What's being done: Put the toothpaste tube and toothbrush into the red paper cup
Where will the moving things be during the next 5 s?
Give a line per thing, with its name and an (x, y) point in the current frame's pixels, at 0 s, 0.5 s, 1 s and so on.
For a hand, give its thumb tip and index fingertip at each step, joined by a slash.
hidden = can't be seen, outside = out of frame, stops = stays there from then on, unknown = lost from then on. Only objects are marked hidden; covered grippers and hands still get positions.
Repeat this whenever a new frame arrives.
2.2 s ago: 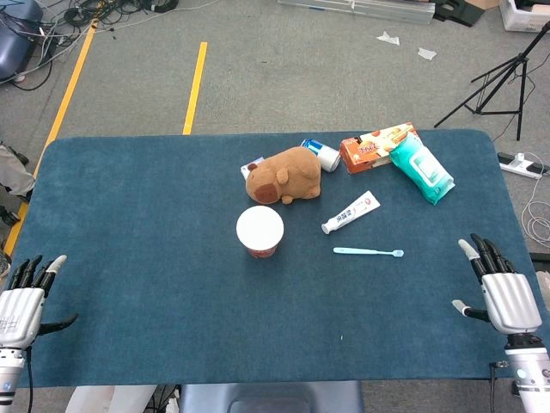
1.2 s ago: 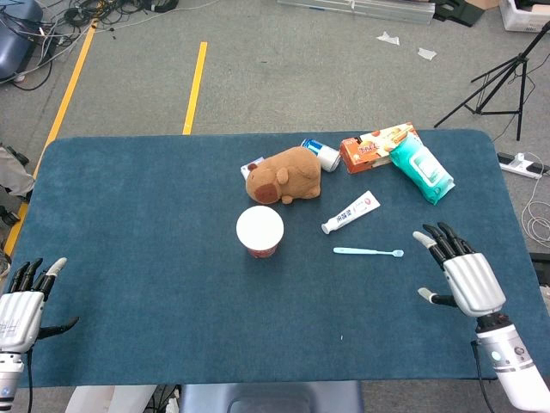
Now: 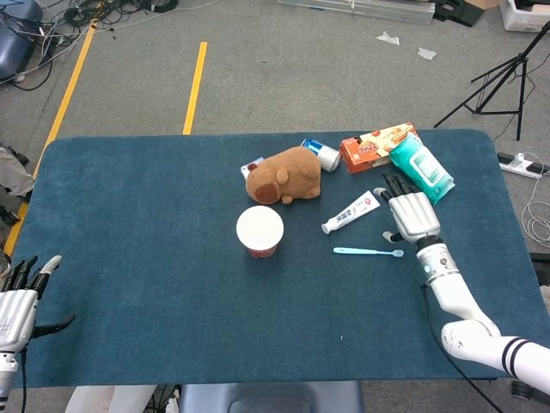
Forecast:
white toothpaste tube: (352, 212) (352, 212) (352, 212) (352, 212) (352, 212) (352, 212) (351, 212) (351, 214) (349, 215) (345, 216) (340, 215)
left robot hand: (75, 316)/(60, 256) (71, 314)/(55, 255) stops
right robot hand: (384, 234)/(375, 191) (370, 227)/(365, 191) (360, 225)/(351, 190) (356, 225)/(346, 191) (352, 227)/(343, 196) (344, 229)/(335, 202) (339, 230)/(330, 207) (336, 230)/(330, 209) (335, 230)/(329, 210) (333, 228)/(328, 208) (330, 224)/(327, 205)

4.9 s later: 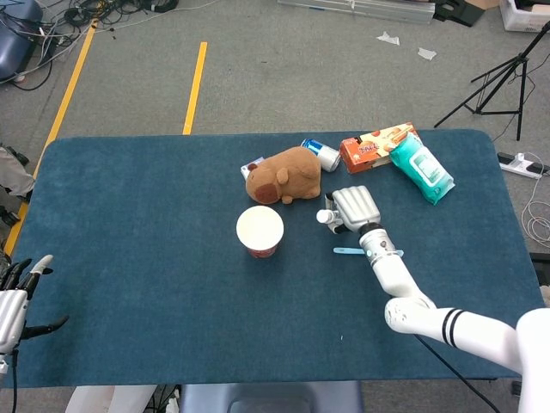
white toothpaste tube: (341, 216) (338, 213) (318, 212) (294, 208) (281, 214) (279, 220) (277, 224) (271, 226) (264, 228) (258, 231) (255, 232)
right robot hand: (331, 225)/(327, 206) (327, 220)/(325, 200) (306, 219)/(303, 199) (281, 214)/(279, 193) (269, 222)/(267, 202) (270, 228)/(267, 210) (270, 231)/(267, 213) (266, 232)/(262, 214) (260, 233)/(257, 214) (254, 236)/(251, 216) (251, 238)/(246, 218)

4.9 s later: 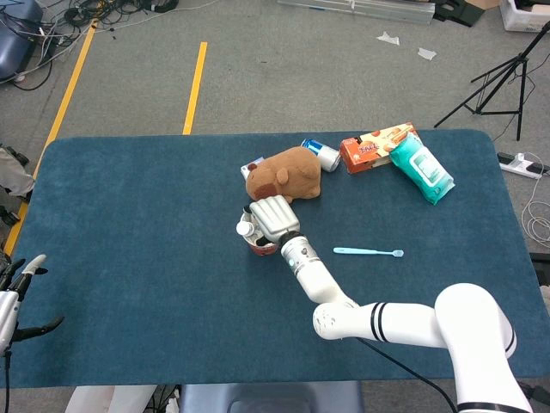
right robot hand: (251, 237)/(247, 218) (251, 239)/(245, 219) (255, 241)/(246, 219) (260, 239)/(251, 216) (273, 237)/(263, 212) (314, 240)/(306, 215) (359, 247)/(354, 223) (370, 256)/(366, 235) (371, 260)/(368, 242) (360, 261)/(358, 245) (354, 259)/(351, 244)

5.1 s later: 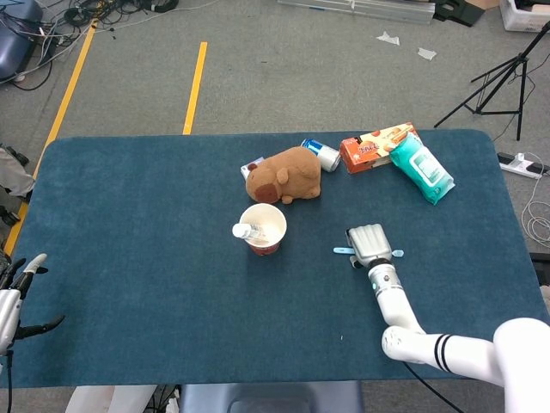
light blue toothbrush: (368, 251) (368, 251) (368, 251) (368, 252) (366, 251) (360, 245) (345, 237) (318, 225) (280, 225) (256, 219) (245, 223)
left robot hand: (64, 316)/(46, 255) (63, 315)/(44, 254) (63, 315)/(43, 254) (63, 314)/(42, 254) (63, 314)/(43, 254) (64, 315)/(45, 255) (63, 315)/(44, 255) (62, 316)/(43, 255) (58, 314)/(37, 254) (55, 313)/(33, 252) (50, 312)/(27, 252)
right robot hand: (352, 259)/(350, 244) (349, 257)/(347, 245) (349, 256)/(347, 246) (348, 256)/(347, 247) (346, 255)/(345, 245) (342, 249)/(340, 239) (327, 242)/(325, 230) (300, 230)/(298, 217) (265, 230)/(262, 218) (242, 225)/(239, 212) (229, 228)/(227, 215)

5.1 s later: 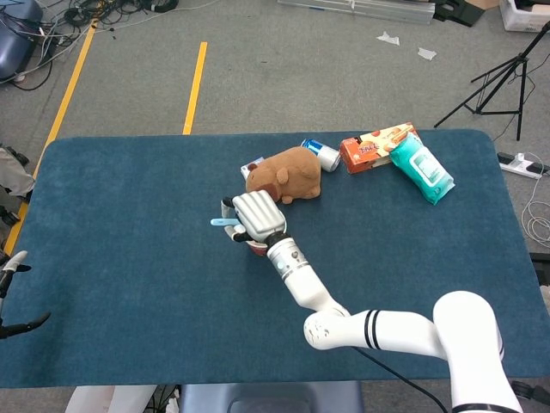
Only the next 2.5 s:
light blue toothbrush: (243, 224) (254, 219) stops
left robot hand: (50, 312)/(26, 252) (54, 314)/(31, 253) (56, 314)/(35, 254) (60, 315)/(41, 255) (66, 316)/(49, 256) (66, 314)/(48, 255)
right robot hand: (228, 228)/(225, 216) (239, 224)/(236, 211) (249, 230)/(242, 206) (286, 233)/(276, 204) (364, 253)/(352, 208) (418, 276)/(411, 221)

